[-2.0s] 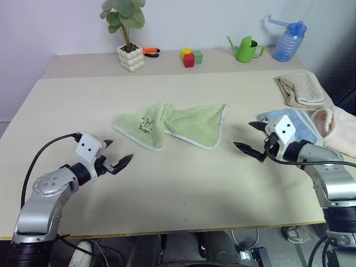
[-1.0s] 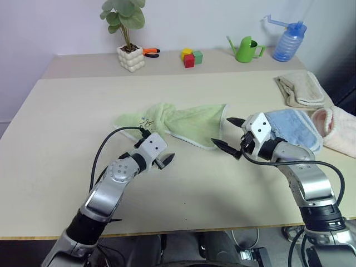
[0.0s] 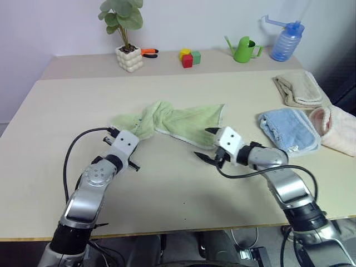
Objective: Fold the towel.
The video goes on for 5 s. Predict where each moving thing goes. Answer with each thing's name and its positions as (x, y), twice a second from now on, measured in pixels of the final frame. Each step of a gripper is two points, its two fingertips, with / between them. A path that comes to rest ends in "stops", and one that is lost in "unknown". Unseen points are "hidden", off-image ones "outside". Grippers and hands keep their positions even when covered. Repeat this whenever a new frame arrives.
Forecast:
light green towel: (170, 123) (169, 120) (168, 116) (162, 46) (162, 107) (161, 142) (158, 136) (157, 134) (155, 133) (150, 133) (149, 134)
left gripper: (133, 139)/(136, 140) (130, 136)/(132, 137) (122, 126)/(125, 127) (62, 7)/(65, 8) (77, 106)/(81, 108) (84, 157)/(89, 160) (87, 136)/(91, 139) (85, 129)/(88, 130) (81, 124)/(83, 123) (96, 127)/(99, 126) (143, 130)/(160, 142)
right gripper: (204, 129)/(194, 152) (213, 133)/(212, 135) (220, 117)/(219, 120) (260, 21)/(259, 24) (250, 102)/(249, 105) (238, 139)/(239, 142) (225, 117)/(224, 120) (234, 106)/(226, 115) (251, 98)/(231, 115) (231, 147)/(214, 152) (211, 133)/(213, 140)

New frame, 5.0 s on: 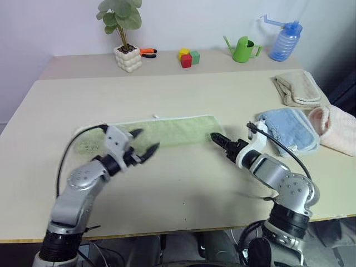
light green towel: (149, 134) (149, 134) (190, 129) (181, 131) (174, 132) (166, 132) (166, 132) (166, 132) (166, 132) (135, 130) (161, 128)
left gripper: (143, 130)/(160, 142) (155, 136)/(171, 150) (156, 139)/(172, 153) (155, 140)/(171, 153) (151, 142)/(168, 153) (144, 147)/(162, 156) (136, 145)/(149, 146) (128, 142)/(136, 135) (119, 141)/(120, 139) (82, 121)/(84, 119) (169, 125)/(172, 126)
right gripper: (211, 133)/(213, 140) (212, 129)/(212, 132) (252, 114)/(253, 117) (229, 115)/(230, 119) (213, 118)/(213, 121) (196, 127)/(195, 130) (191, 126)/(186, 138) (185, 126)/(176, 147) (183, 126)/(172, 151) stops

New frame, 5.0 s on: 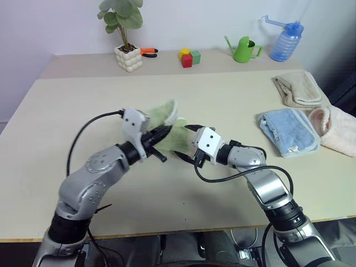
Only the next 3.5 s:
light green towel: (161, 128) (161, 133) (161, 133) (161, 133) (161, 133) (161, 133) (117, 131) (61, 127)
left gripper: (169, 125)/(172, 126) (173, 132)/(184, 140) (162, 130)/(172, 138) (152, 133)/(156, 135) (141, 123)/(146, 124) (132, 133)/(135, 127) (100, 136)/(104, 130) (54, 133)/(56, 131)
right gripper: (184, 126)/(174, 151) (190, 125)/(179, 149) (185, 128)/(178, 142) (175, 132)/(173, 135) (180, 126)/(173, 135) (182, 130)/(174, 152) (183, 130)/(176, 151) (184, 129)/(177, 150)

